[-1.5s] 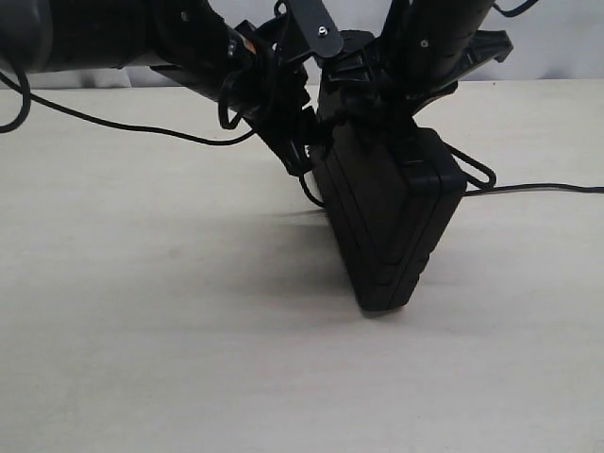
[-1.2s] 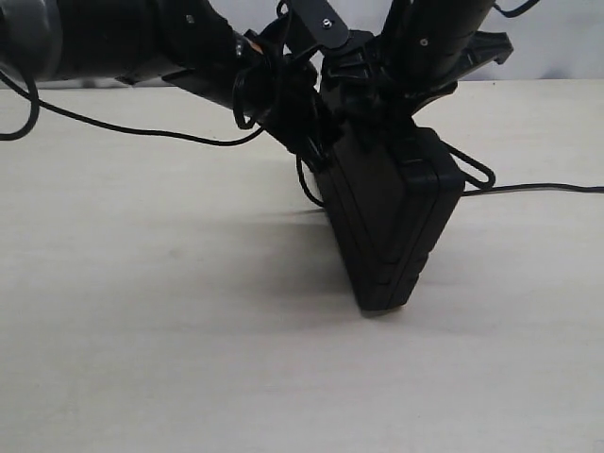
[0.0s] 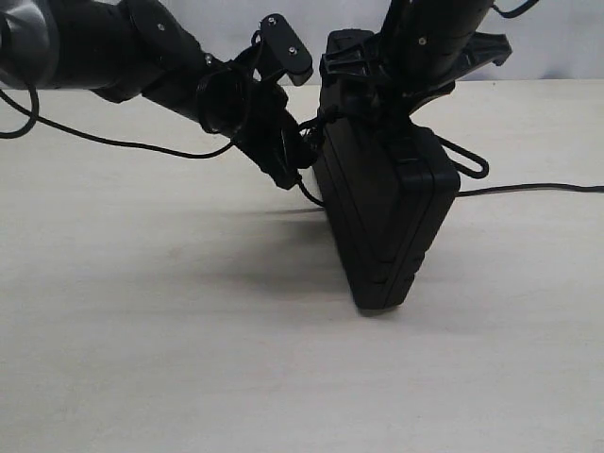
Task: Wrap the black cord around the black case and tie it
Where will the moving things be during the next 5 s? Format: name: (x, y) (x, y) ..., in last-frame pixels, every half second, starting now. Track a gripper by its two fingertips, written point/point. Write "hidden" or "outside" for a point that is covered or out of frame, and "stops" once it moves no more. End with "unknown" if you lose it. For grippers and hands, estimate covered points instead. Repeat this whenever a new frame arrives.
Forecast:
black case: (380, 193) (380, 193) (380, 193) (381, 194) (382, 194) (383, 194) (381, 194) (369, 194) (337, 200) (312, 213) (321, 218)
black cord: (462, 179) (463, 182) (464, 184) (464, 186) (462, 189) (459, 192) (456, 192) (444, 190) (414, 192) (392, 196) (392, 196)
robot's left gripper: (300, 133)/(317, 165) (345, 146)/(346, 148) (345, 130)/(358, 166) (346, 136)/(346, 136) (319, 154)/(323, 171) (351, 127)/(353, 130) (359, 134)/(360, 135) (248, 82)/(263, 106) (204, 101)/(220, 123) (135, 87)/(154, 104) (138, 91)/(157, 108)
robot's right gripper: (375, 115)/(399, 111) (375, 115)/(399, 112) (375, 115)/(399, 112) (371, 114)/(395, 112) (370, 115)/(394, 112) (371, 115)/(395, 113) (373, 117)/(397, 114) (362, 117)/(386, 116) (274, 137)/(298, 136) (233, 228)/(248, 226) (230, 232)/(244, 230)

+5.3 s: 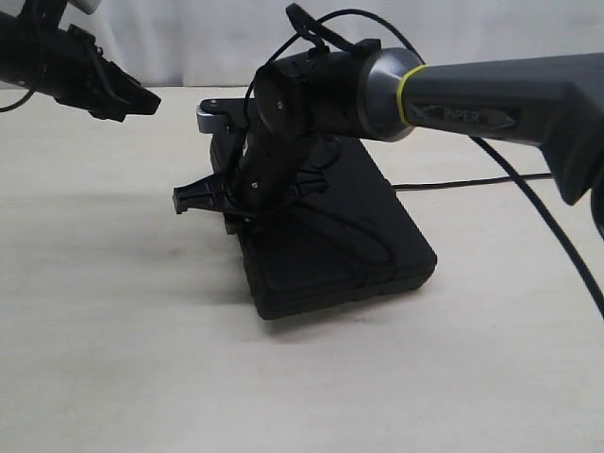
black case: (321, 219) (323, 226) (323, 226) (323, 226) (323, 226) (323, 226) (323, 226) (322, 226) (316, 228) (311, 230) (311, 230)
black cord: (392, 196) (382, 203) (386, 198) (389, 193) (389, 187) (389, 187) (381, 188) (376, 192) (370, 199) (363, 206) (365, 201)
robot's left gripper: (142, 92)/(160, 109) (176, 136)/(184, 156) (286, 199)/(281, 230) (289, 185)/(285, 217) (284, 156)/(287, 187) (284, 156)/(287, 187) (285, 157)/(288, 188) (286, 159)/(289, 189) (291, 164)/(293, 195) (298, 173)/(299, 204) (298, 174)/(299, 205)
robot's right gripper: (225, 227)/(247, 224) (222, 187)/(262, 177) (405, 154)/(445, 145) (504, 166)/(540, 160) (495, 171)/(528, 183) (463, 162)/(489, 179) (443, 176)/(446, 177) (428, 180)/(431, 179) (416, 191)/(419, 190) (421, 196)/(429, 194) (401, 130)/(431, 127)

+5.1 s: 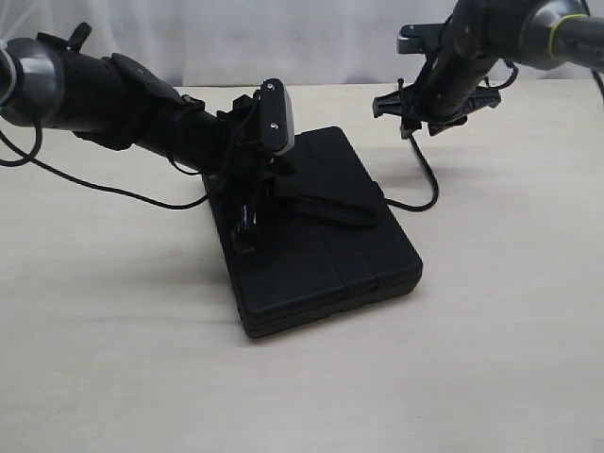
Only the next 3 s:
black cord: (365, 201) (363, 201) (364, 198) (365, 194) (366, 193) (363, 184) (371, 159)
robot's left gripper: (298, 174)/(299, 205) (298, 173)/(299, 204) (301, 187)/(301, 187) (285, 152)/(296, 176) (288, 167)/(292, 194) (298, 177)/(299, 186) (314, 156)/(315, 157)
robot's right gripper: (402, 135)/(431, 133) (406, 159)/(410, 159) (408, 168)/(411, 168) (401, 183)/(404, 182) (400, 182)/(403, 182) (400, 182)/(403, 182) (410, 161)/(413, 160)

